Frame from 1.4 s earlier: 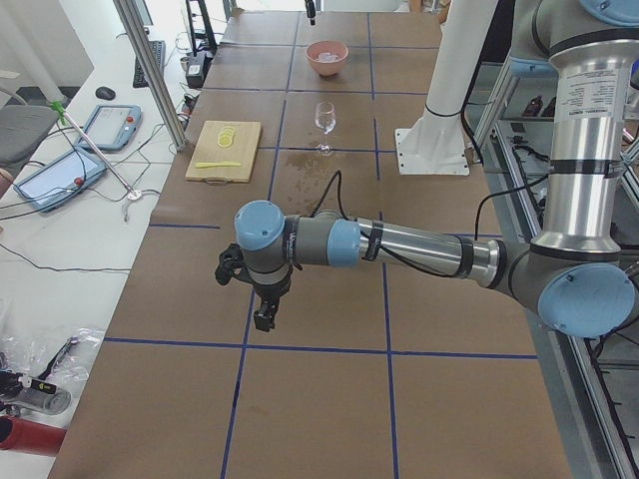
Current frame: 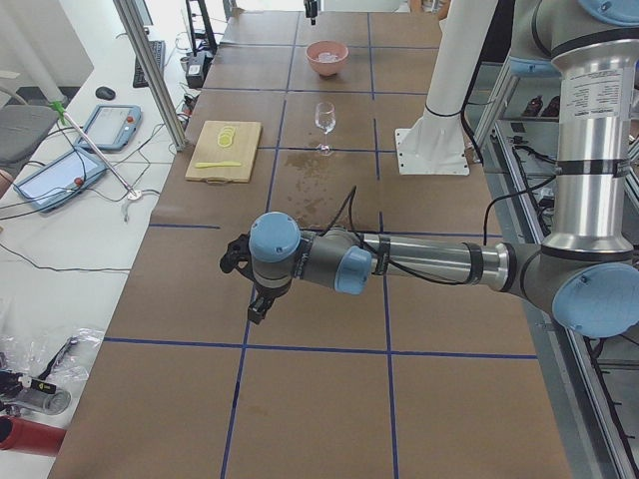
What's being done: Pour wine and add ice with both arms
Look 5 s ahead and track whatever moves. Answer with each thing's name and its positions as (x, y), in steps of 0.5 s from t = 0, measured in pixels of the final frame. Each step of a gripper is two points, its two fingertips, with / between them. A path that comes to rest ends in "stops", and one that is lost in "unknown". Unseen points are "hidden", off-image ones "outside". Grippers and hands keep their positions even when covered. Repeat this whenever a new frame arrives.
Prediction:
robot's left gripper: (262, 315)/(283, 285) (263, 285)/(280, 257) (285, 255)/(297, 229) (311, 236)/(322, 211) (319, 233)/(328, 208) (331, 237)/(338, 214) (341, 244)/(348, 221) (344, 251)/(350, 228) (340, 252)/(345, 229) (337, 254)/(341, 233) (337, 253)/(340, 236)

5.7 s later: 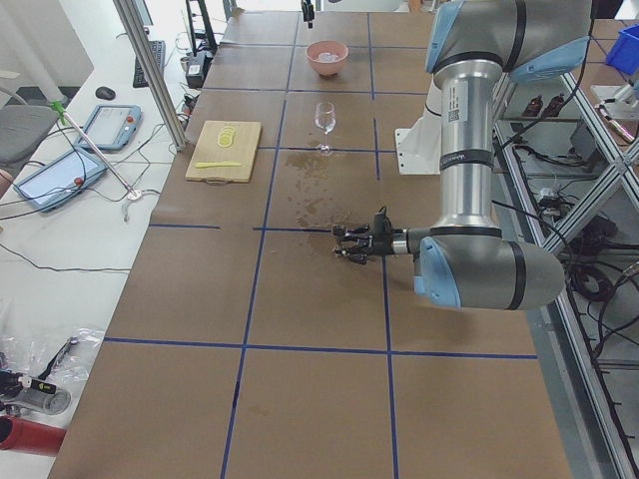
steel double-cone jigger: (338, 242) (337, 235) (336, 228) (335, 203) (333, 174) (326, 150) (320, 125) (318, 117) (316, 110) stops
robot's left gripper: (336, 251)/(338, 240) (335, 249)/(336, 241) (332, 238)/(334, 233) (330, 216)/(332, 212) (329, 171)/(331, 168) (321, 142)/(323, 140) (315, 127)/(317, 126) (313, 118)/(315, 118) (313, 114)/(315, 115) (314, 108)/(316, 110) (314, 106)/(315, 109)

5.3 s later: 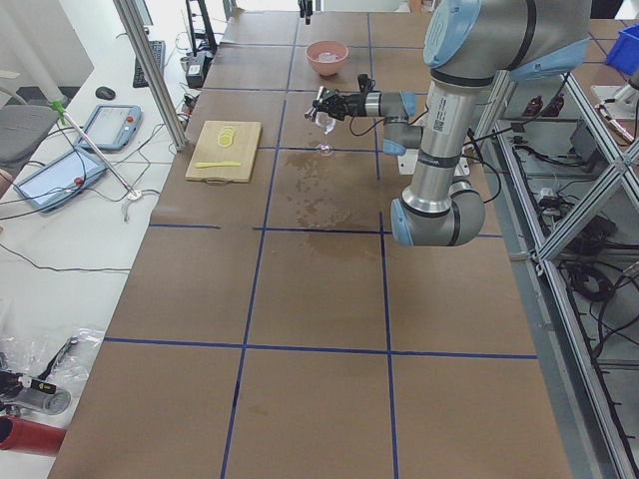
steel double-cone jigger: (316, 104) (315, 104) (315, 104) (314, 107) (313, 133) (312, 162) (312, 211) (321, 225) (330, 234) (338, 231) (344, 226)
robot's left gripper: (313, 105)/(315, 109) (313, 106)/(314, 111) (312, 105)/(313, 110) (312, 103)/(313, 108) (309, 116)/(310, 120) (309, 164)/(310, 168) (307, 210)/(308, 213) (315, 231)/(316, 232) (324, 237)/(325, 235) (334, 238)/(336, 234) (339, 231)/(340, 227)

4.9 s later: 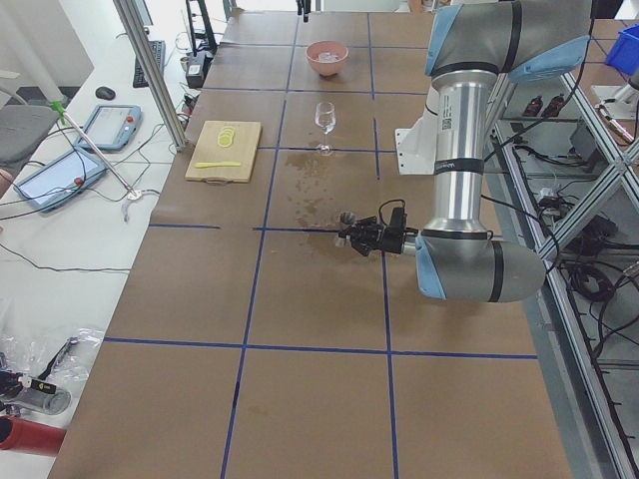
steel double-cone jigger: (343, 230) (345, 214) (347, 199) (348, 187) (349, 194) (349, 201) (350, 211) (350, 223) (351, 232) (352, 235) (353, 238)
robot's left gripper: (339, 234)/(340, 229) (338, 224)/(340, 221) (339, 215)/(340, 213) (345, 188)/(345, 184) (346, 188)/(347, 184) (345, 204)/(346, 199) (345, 218)/(345, 213) (347, 234)/(347, 229) (348, 238)/(348, 233) (348, 244)/(348, 238) (349, 244)/(349, 239)

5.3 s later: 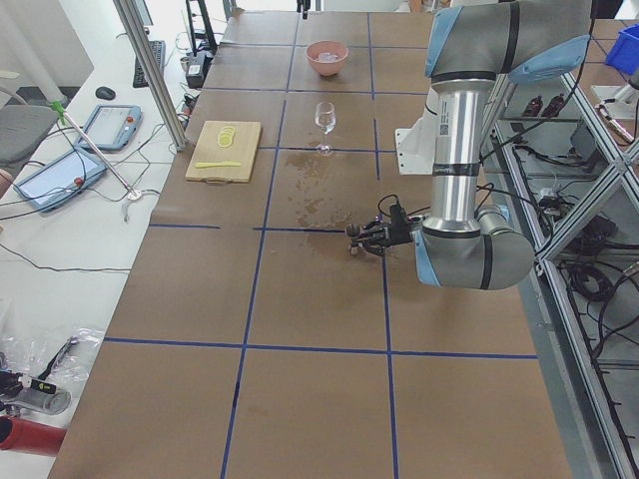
robot's left gripper: (351, 245)/(351, 239) (353, 246)/(353, 240) (355, 247)/(355, 239) (359, 252)/(359, 232) (361, 245)/(360, 222) (358, 245)/(358, 222) (355, 236)/(354, 212) (352, 214)/(351, 192) (347, 184)/(345, 163) (330, 161)/(326, 141) (305, 148)/(297, 128)

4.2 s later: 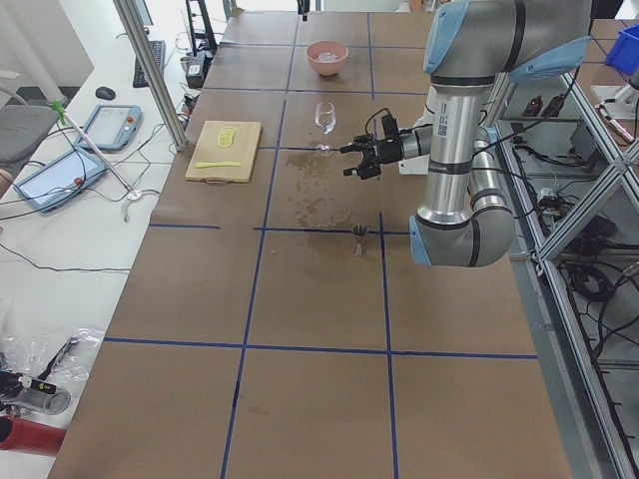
robot's left gripper: (343, 174)/(340, 153) (323, 159)/(318, 138) (296, 139)/(287, 120) (276, 96)/(261, 85) (260, 33)/(240, 37) outside (121, 34)/(143, 38) (141, 146)/(168, 133) (191, 233)/(211, 204) (225, 283)/(240, 252) (251, 301)/(264, 267)
robot's right gripper: (306, 25)/(301, 18) (306, 25)/(301, 19) (306, 25)/(301, 18) (306, 26)/(302, 19) (307, 26)/(302, 19) (307, 26)/(303, 19) (307, 26)/(303, 19) (306, 25)/(302, 18) (309, 24)/(306, 17) (321, 40)/(319, 32) (327, 51)/(327, 43)

